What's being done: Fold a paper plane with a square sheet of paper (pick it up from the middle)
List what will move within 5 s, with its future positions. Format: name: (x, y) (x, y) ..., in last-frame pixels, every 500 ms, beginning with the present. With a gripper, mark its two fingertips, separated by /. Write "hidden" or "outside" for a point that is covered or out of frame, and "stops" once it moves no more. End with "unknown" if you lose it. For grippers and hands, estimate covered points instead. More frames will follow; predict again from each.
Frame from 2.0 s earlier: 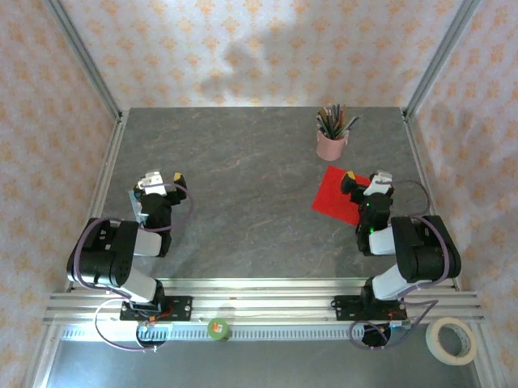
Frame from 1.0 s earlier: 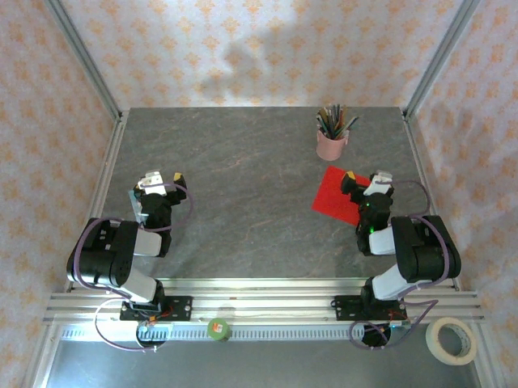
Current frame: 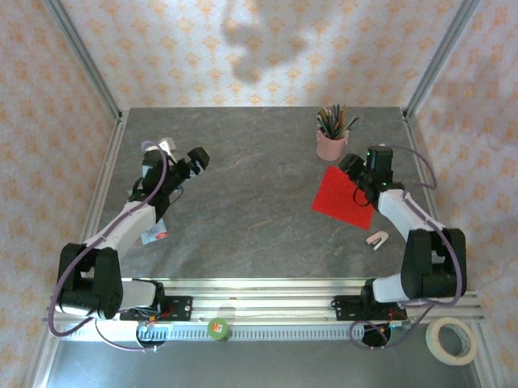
red square paper: (347, 196) (347, 196) (318, 200) (288, 205) (259, 210) (255, 208) (250, 210) stops
robot's left gripper: (184, 165)/(204, 152) (220, 180)/(239, 169) (222, 184)/(242, 173) (220, 187)/(239, 176) (221, 196)/(242, 185) (223, 202)/(245, 192) (234, 202)/(260, 199) (240, 201)/(266, 207) (242, 202)/(266, 208) (245, 203)/(265, 209) (246, 203)/(258, 205)
robot's right gripper: (345, 162)/(356, 172) (346, 193)/(352, 199) (316, 194)/(323, 199) (260, 205)/(266, 210) (267, 186)/(274, 190) (268, 189)/(275, 194) (275, 173)/(288, 186) (301, 175)/(322, 190) (300, 176)/(322, 191) stops

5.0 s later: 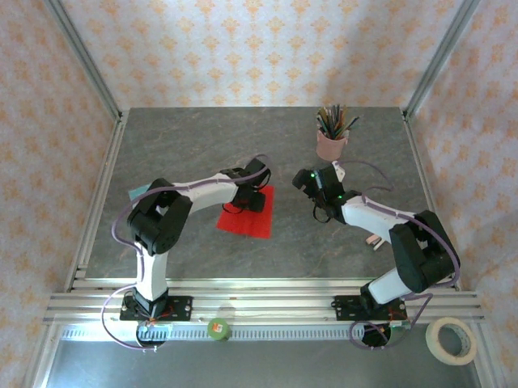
red square paper: (248, 209) (257, 192) (256, 206) (255, 212) stops
robot's left gripper: (246, 203)/(258, 205) (253, 186)/(259, 185) (250, 206)/(254, 204) (246, 207)/(251, 206) (244, 208)/(250, 206) (235, 214)/(246, 209) (239, 214)/(246, 211) (239, 214)/(247, 213) stops
robot's right gripper: (300, 179)/(322, 194) (291, 177)/(309, 189) (281, 187)/(294, 195) (265, 207)/(266, 207) (261, 210)/(261, 210) (261, 209)/(261, 209) (261, 206)/(262, 206) (273, 193)/(275, 194) (274, 192)/(276, 193) (274, 193)/(276, 195) (273, 196)/(276, 197)

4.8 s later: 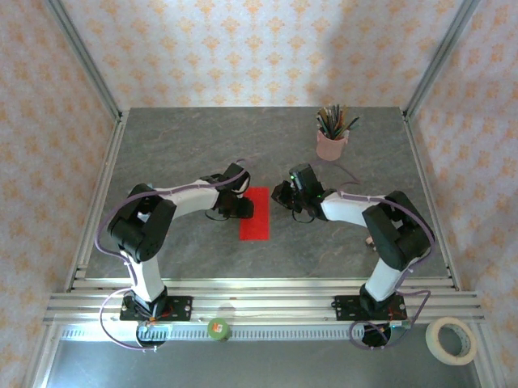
robot's left gripper: (238, 215)/(249, 216) (238, 215)/(249, 216) (238, 215)/(249, 216) (238, 215)/(249, 216) (238, 215)/(249, 215) (238, 215)/(248, 215) (238, 214)/(249, 215) (237, 208)/(247, 209) (252, 203)/(253, 202) (259, 208)/(259, 208) (250, 211)/(251, 211)
robot's right gripper: (274, 195)/(276, 196) (272, 198)/(275, 199) (264, 206)/(266, 207) (262, 210)/(263, 211) (263, 211)/(264, 212) (260, 207)/(262, 208) (262, 210)/(263, 210) stops

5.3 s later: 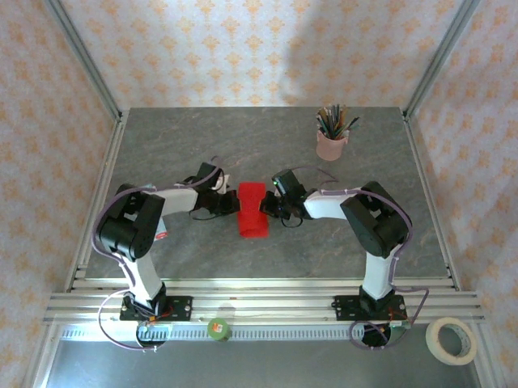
robot's left gripper: (239, 209)/(239, 209) (250, 203)/(250, 203) (237, 203)/(237, 202) (249, 196)/(250, 196) (247, 196)/(247, 195) (232, 187)/(232, 187) (253, 189)/(254, 189) (236, 183)/(237, 182) (238, 181)/(239, 181) (246, 212)/(247, 212) (238, 221)/(238, 220)

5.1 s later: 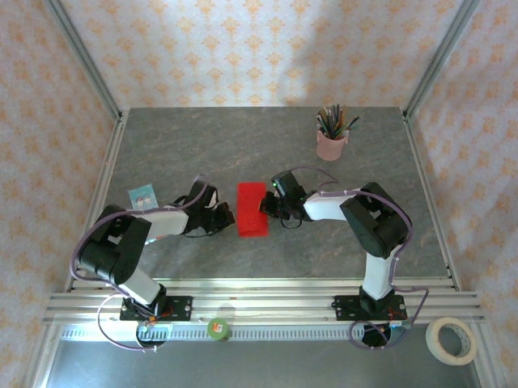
robot's left gripper: (234, 222)/(234, 221) (246, 223)/(246, 223) (234, 236)/(234, 236) (243, 213)/(243, 212) (242, 220)/(242, 219) (233, 204)/(233, 204) (246, 210)/(247, 210) (225, 210)/(225, 209) (236, 199)/(238, 196) (247, 195)/(251, 193) (244, 198)/(248, 196)
robot's right gripper: (265, 212)/(265, 212) (265, 212)/(265, 212) (265, 212)/(265, 212) (265, 211)/(265, 211) (265, 211)/(265, 211) (265, 211)/(265, 211) (265, 211)/(265, 211) (265, 210)/(265, 210) (261, 197)/(266, 198) (275, 213)/(283, 217) (271, 218)/(277, 222)

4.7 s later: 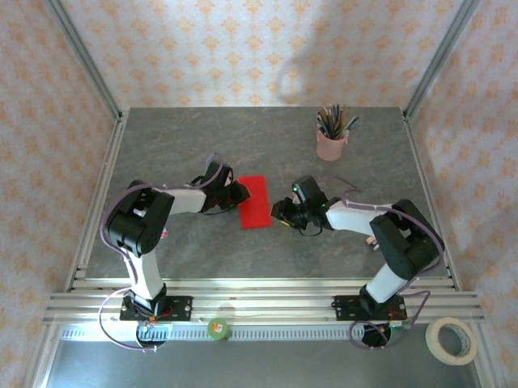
robot's right gripper: (273, 215)/(280, 219) (270, 220)/(275, 223) (266, 220)/(268, 222) (270, 220)/(270, 220) (270, 221)/(270, 221) (256, 216)/(256, 216) (253, 211)/(253, 211) stops

